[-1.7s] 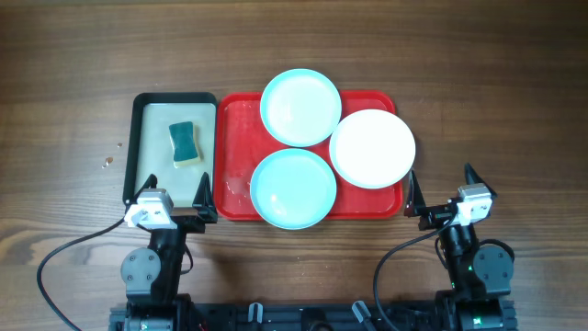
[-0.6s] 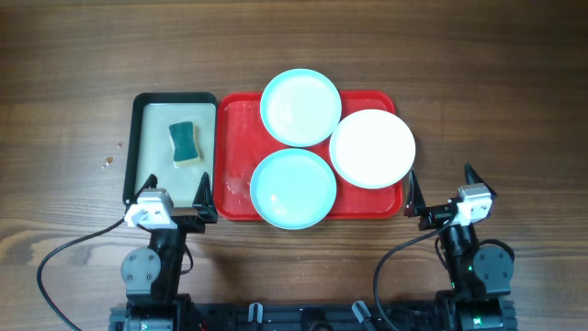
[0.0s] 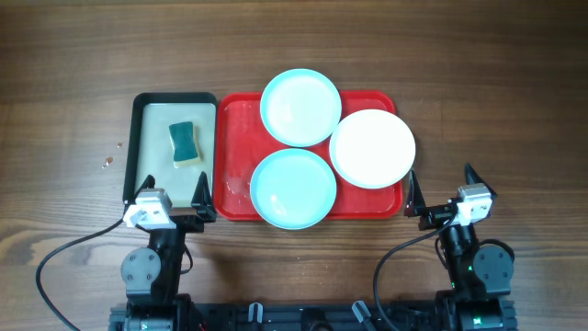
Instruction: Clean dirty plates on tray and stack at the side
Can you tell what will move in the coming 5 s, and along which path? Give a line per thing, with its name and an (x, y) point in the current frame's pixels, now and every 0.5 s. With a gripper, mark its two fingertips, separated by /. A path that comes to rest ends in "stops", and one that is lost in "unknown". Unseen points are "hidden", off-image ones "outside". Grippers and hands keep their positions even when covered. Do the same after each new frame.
robot's left gripper: (154, 176)/(201, 173) (154, 175)/(201, 173) (163, 171)/(210, 174) (156, 169)/(206, 172) (150, 130)/(201, 123) (160, 139)/(200, 127) (172, 139)/(195, 131) stops
robot's right gripper: (413, 172)/(464, 165) (412, 172)/(461, 166) (415, 169)/(457, 168) (417, 171)/(461, 168) (399, 123)/(444, 124) (365, 96)/(388, 96) (333, 94)/(351, 91) (336, 95)/(343, 93) (336, 100)/(341, 99) stops

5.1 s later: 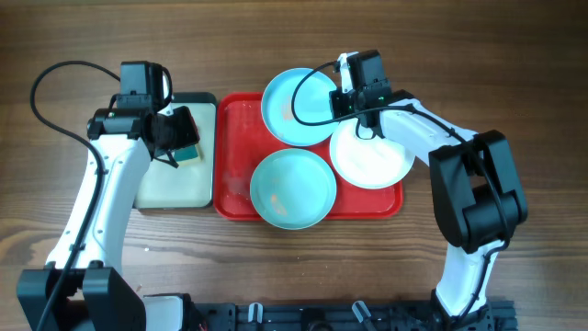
green and yellow sponge: (185, 143) (185, 143) (185, 143) (185, 143) (185, 143) (185, 143) (184, 146) (164, 125) (151, 111) (151, 112) (149, 103)
robot's left gripper: (175, 137)/(192, 131) (168, 137)/(184, 131) (174, 142)/(185, 138) (173, 149)/(184, 146) (173, 142)/(185, 138) (178, 145)/(189, 142) (185, 146)/(185, 146) (159, 124)/(160, 124) (151, 124)/(151, 124) stops

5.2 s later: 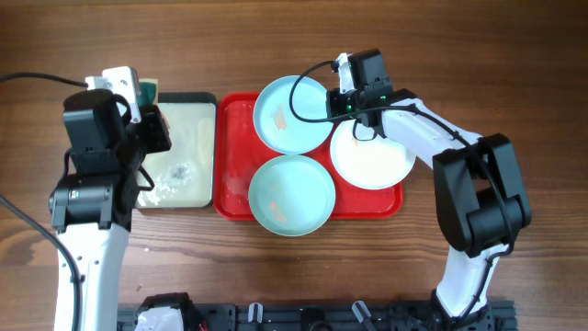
green and yellow sponge: (148, 97) (161, 101) (164, 101) (161, 100) (172, 92) (206, 87) (254, 99) (255, 115) (258, 126) (282, 115) (251, 102)
light blue plate: (293, 115) (292, 115) (289, 115) (288, 115) (283, 118) (274, 123) (278, 119) (275, 123) stops
robot's left gripper: (148, 109)/(148, 109) (161, 110)/(161, 110) (163, 110)/(163, 110) (164, 110)/(164, 110) (176, 100)/(176, 100) (216, 91)/(216, 91) (253, 104)/(253, 104) (253, 114)/(253, 114) (262, 125)/(262, 125) (283, 118)/(283, 118) (251, 103)/(251, 103)
robot's right gripper: (330, 101)/(330, 101) (329, 105)/(329, 105) (327, 105)/(327, 105) (326, 106)/(327, 106) (321, 108)/(321, 108) (310, 113)/(310, 113) (315, 106)/(315, 106) (309, 109)/(309, 109) stops

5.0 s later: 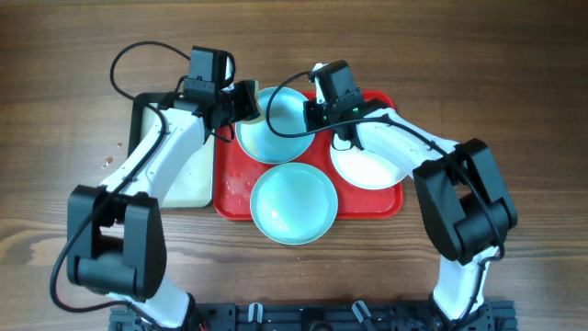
green and yellow sponge: (251, 102) (256, 123) (261, 121) (246, 108) (258, 115) (265, 125) (237, 130) (201, 134) (186, 145) (170, 155) (167, 159)
light blue plate: (275, 125) (277, 126) (279, 127) (275, 125) (276, 126) (278, 126) (277, 126) (275, 125) (255, 109) (235, 93) (209, 88)
robot's left gripper: (251, 103)/(251, 103) (256, 124)/(257, 124) (283, 129)/(283, 129) (250, 98)/(250, 98) (258, 112)/(258, 112) (268, 132)/(268, 131) (279, 124)/(279, 124) (196, 133)/(196, 133) (156, 148)/(156, 148) (159, 154)/(159, 154) (166, 156)/(166, 156)
robot's right gripper: (311, 110)/(312, 110) (312, 110)/(312, 110) (313, 109)/(313, 109) (311, 109)/(312, 109) (311, 109)/(311, 109) (312, 109)/(312, 109) (311, 109)/(311, 109) (311, 109)/(311, 109) (307, 93)/(307, 92) (281, 66)/(282, 66) (228, 67)/(229, 66)

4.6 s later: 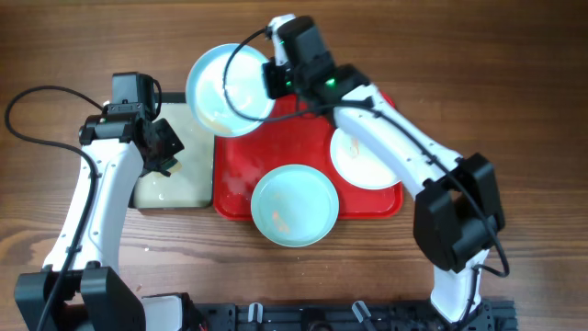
light blue plate: (231, 90) (204, 88) (179, 87) (168, 84) (171, 77) (172, 77) (171, 82) (190, 107) (289, 78) (414, 59) (467, 88)
robot's right gripper: (268, 67)/(269, 67) (224, 64)/(224, 63) (201, 55)/(201, 55) (181, 47)/(181, 46) (182, 46)/(182, 45) (182, 46)/(182, 45) (183, 55)/(183, 54) (210, 74)/(210, 74) (320, 40)/(320, 40) (485, 50)/(485, 51) (508, 107)/(508, 107)

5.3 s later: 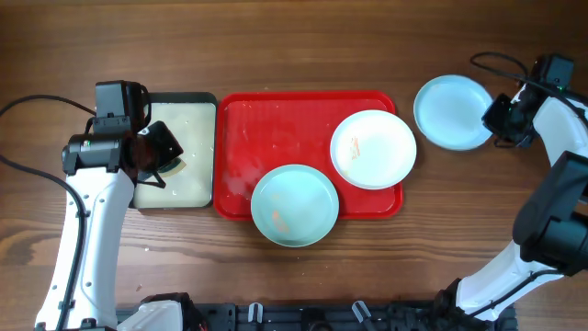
green and yellow sponge: (169, 156) (169, 156) (169, 156) (169, 157) (169, 157) (169, 158) (169, 157) (169, 155) (178, 151) (204, 144) (230, 137)
teal green plate: (295, 205) (295, 205) (295, 205) (295, 205) (290, 196) (276, 174) (274, 154) (277, 143) stops
robot's left gripper: (164, 153)/(164, 152) (164, 153)/(164, 153) (164, 153)/(164, 153) (164, 153)/(164, 153) (164, 155)/(164, 155) (164, 155)/(164, 155) (164, 153)/(164, 153) (163, 151)/(164, 151) (163, 150)/(164, 150) (168, 138)/(168, 138) (228, 132)/(228, 132)
robot's right gripper: (491, 126)/(496, 129) (397, 120)/(415, 124) (320, 175)/(334, 168) (315, 175)/(324, 167) (318, 179)/(325, 172) (313, 164)/(313, 164) (314, 122)/(314, 122) (305, 121)/(321, 117) (306, 126)/(315, 123) (315, 124)/(315, 124) (310, 125)/(316, 125)

